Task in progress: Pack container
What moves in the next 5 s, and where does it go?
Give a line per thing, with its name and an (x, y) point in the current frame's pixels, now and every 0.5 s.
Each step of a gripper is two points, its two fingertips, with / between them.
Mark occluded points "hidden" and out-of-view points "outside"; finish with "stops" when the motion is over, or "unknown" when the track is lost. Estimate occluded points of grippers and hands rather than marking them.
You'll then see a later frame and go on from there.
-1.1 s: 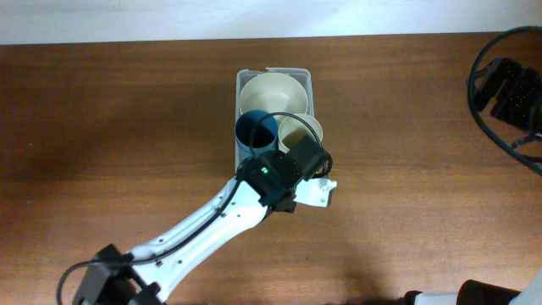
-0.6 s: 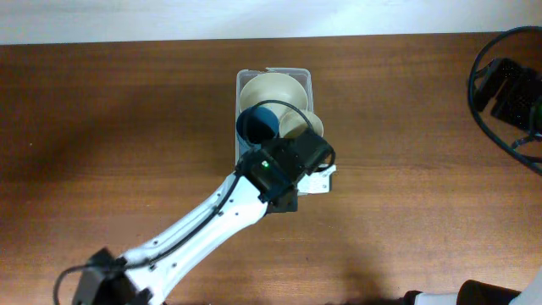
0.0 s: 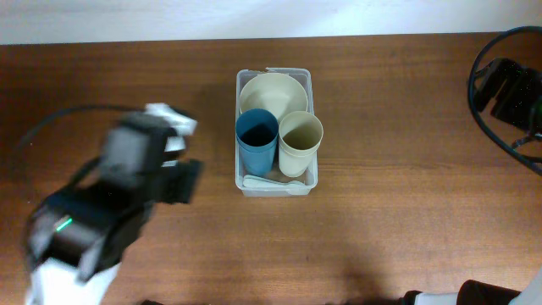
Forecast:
robot's left gripper: (131, 148)/(186, 165) (42, 202)/(112, 191) (43, 209)/(113, 197) (47, 223)/(116, 213) stops
robot's right gripper: (470, 79)/(522, 103) (470, 79)/(522, 103) (470, 79)/(522, 103) (470, 83)/(522, 106) (453, 113)/(519, 116) (412, 173)/(469, 170) (393, 200)/(443, 196) (389, 208)/(437, 204) (382, 213)/(427, 210) (378, 220)/(422, 216) (378, 220)/(422, 216)

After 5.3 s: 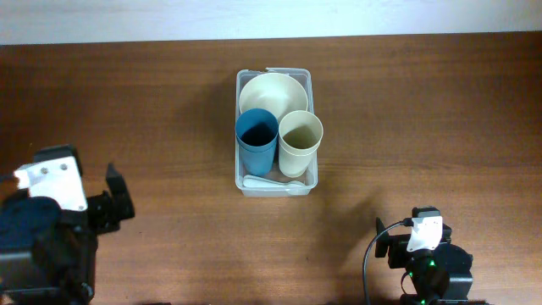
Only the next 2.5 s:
robot's left gripper: (42, 183)/(110, 168) (113, 186)/(166, 186) (142, 204)/(187, 207) (146, 201)/(191, 206) stops

